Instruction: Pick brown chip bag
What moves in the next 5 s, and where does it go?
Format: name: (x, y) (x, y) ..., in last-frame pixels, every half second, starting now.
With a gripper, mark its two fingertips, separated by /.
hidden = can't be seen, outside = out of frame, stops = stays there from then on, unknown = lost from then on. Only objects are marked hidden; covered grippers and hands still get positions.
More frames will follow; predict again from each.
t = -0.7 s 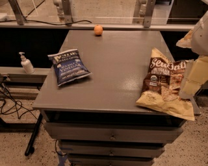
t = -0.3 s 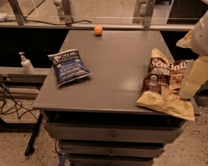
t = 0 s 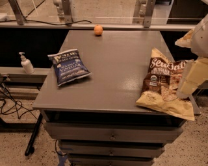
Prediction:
robot gripper: (180, 95)/(176, 44) (172, 90)/(174, 41) (166, 88)/(170, 43) (162, 87)/(166, 48) (156, 87)/(161, 56) (156, 87)/(160, 60) (155, 87)/(160, 64) stops

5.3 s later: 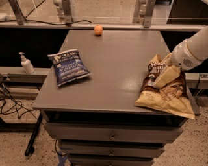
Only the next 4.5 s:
brown chip bag: (165, 88) (166, 87) (167, 87) (167, 87) (167, 87) (166, 86) (163, 83) (157, 66) (154, 50) (159, 34)
robot gripper: (155, 87)/(160, 64) (157, 86)/(161, 59) (159, 86)/(163, 54) (163, 83)/(166, 57) (167, 79)/(169, 59) (164, 75)/(166, 62) (161, 66)/(161, 61) (157, 51)/(157, 46) (156, 35)/(156, 30) (164, 18)/(163, 14)

